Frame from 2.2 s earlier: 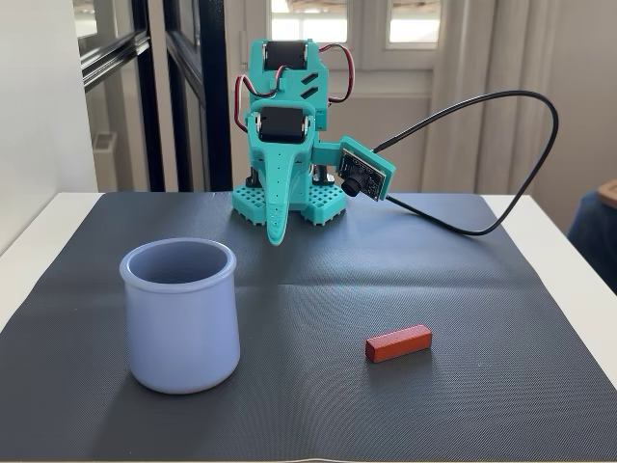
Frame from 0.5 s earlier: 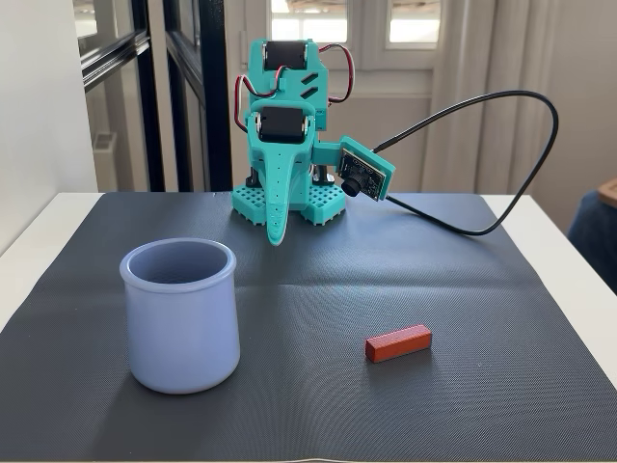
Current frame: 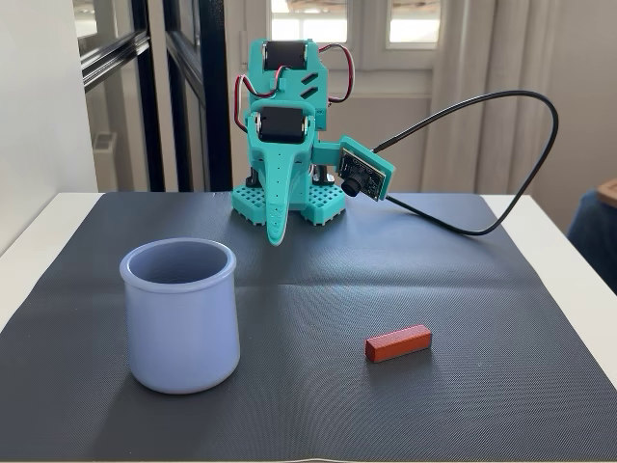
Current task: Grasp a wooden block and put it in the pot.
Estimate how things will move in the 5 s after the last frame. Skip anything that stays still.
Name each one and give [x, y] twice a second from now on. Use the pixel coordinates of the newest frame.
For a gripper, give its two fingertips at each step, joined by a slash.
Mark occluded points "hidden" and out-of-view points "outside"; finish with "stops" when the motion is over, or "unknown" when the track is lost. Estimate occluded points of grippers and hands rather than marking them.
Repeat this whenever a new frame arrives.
gripper: [275, 241]/[275, 241] [275, 241]/[275, 241] [275, 241]/[275, 241] [275, 243]/[275, 241] [306, 205]/[306, 197] [391, 196]/[398, 191] [433, 230]/[443, 225] [400, 254]/[410, 253] [396, 290]/[406, 292] [426, 313]/[438, 315] [403, 322]/[413, 324]

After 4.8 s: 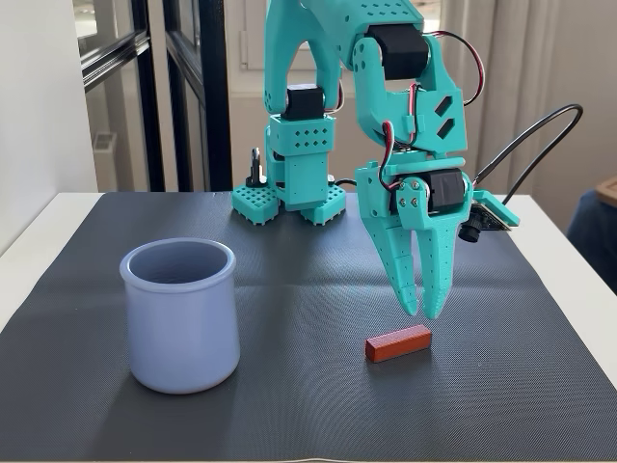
red wooden block: [398, 343] [398, 343] [398, 343] [398, 343] [398, 343] [397, 343] [396, 343] [398, 333] [383, 299] [324, 247] [221, 233]
gripper: [418, 319]/[429, 321] [398, 322]/[408, 325] [397, 324]/[411, 329] [404, 324]/[419, 330] [411, 330]/[426, 334] [407, 336]/[422, 343] [407, 336]/[417, 340] [406, 333]/[415, 337] [391, 295]/[399, 296] [334, 246]/[339, 244] [226, 227]/[227, 225]

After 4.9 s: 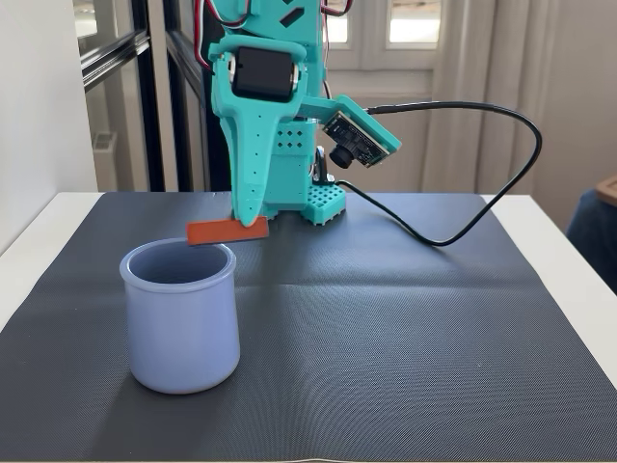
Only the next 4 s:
red wooden block: [228, 231] [193, 245] [173, 254] hidden hidden hidden hidden hidden hidden
gripper: [245, 229]/[246, 226] [191, 225]/[189, 222] [193, 230]/[190, 226] [245, 250]/[246, 251] [305, 247]/[307, 248] [303, 252]/[304, 251] [275, 247]/[273, 245] [275, 240]/[273, 238] [275, 240]/[273, 238]

